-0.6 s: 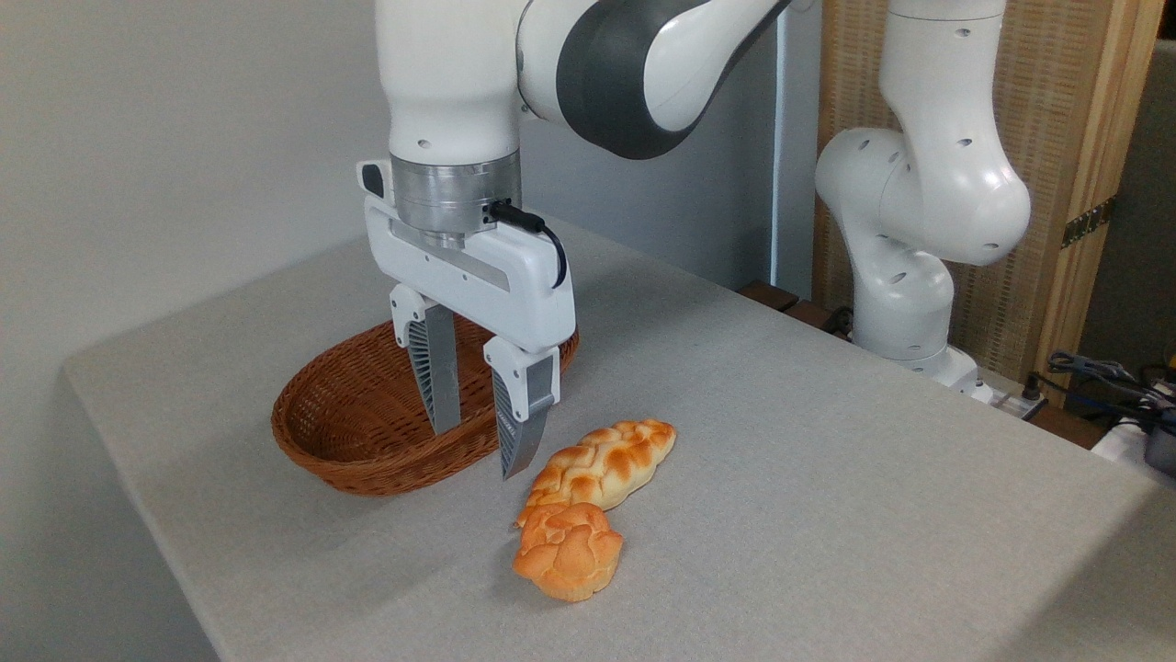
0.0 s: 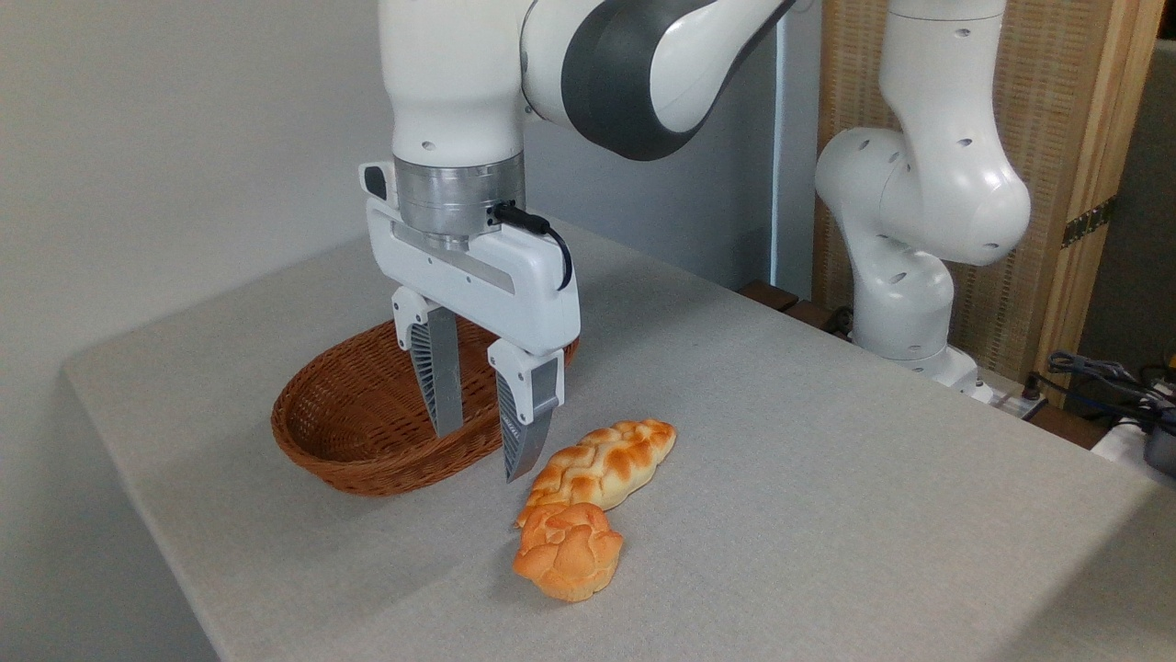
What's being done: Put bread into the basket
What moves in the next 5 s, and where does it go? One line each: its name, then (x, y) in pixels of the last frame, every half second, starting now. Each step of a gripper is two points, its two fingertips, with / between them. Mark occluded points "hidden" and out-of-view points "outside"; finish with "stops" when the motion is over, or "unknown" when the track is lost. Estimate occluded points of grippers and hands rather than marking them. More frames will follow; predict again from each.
round orange bread roll: (568, 550) (568, 550) (568, 550) (568, 550) (568, 550) (561, 545) (555, 542) (511, 513) (425, 438) (389, 382) (399, 397)
robot gripper with grey fingers: (445, 436)/(513, 482) (450, 438)/(518, 483) (456, 440)/(524, 484) (549, 484)/(619, 537) (535, 517)/(601, 570) (532, 522)/(597, 577) (534, 527)/(589, 575) (501, 501)/(542, 539) (419, 427)/(458, 464) (379, 371)/(418, 409) (374, 366)/(418, 406)

